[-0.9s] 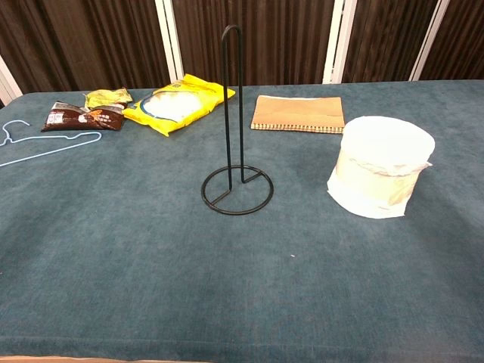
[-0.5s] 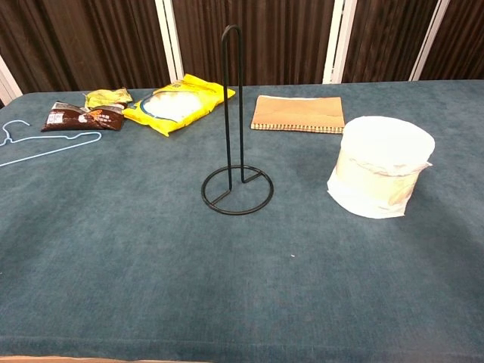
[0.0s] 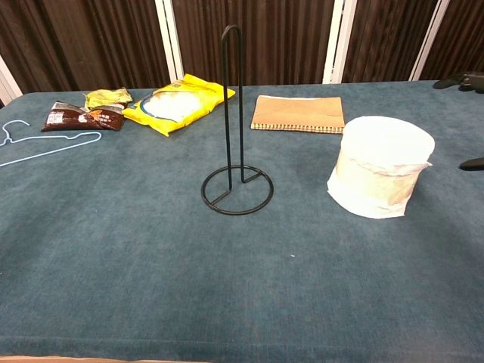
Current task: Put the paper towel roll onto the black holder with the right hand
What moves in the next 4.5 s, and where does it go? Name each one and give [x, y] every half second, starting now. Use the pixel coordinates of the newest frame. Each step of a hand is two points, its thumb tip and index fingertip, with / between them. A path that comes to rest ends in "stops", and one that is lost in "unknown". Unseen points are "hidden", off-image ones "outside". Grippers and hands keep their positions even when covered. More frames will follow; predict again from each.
white paper towel roll: [380, 166] [380, 166] [380, 162] [381, 83] [291, 24] [234, 0] [238, 16] [235, 36] [228, 158] [228, 158]
five-fingered robot hand: [461, 166]/[434, 86] [417, 172]/[395, 107] [404, 175]/[394, 118] [414, 104]/[405, 34] outside outside [272, 18]/[265, 0] [274, 16]/[268, 0] [314, 27]/[318, 0] outside

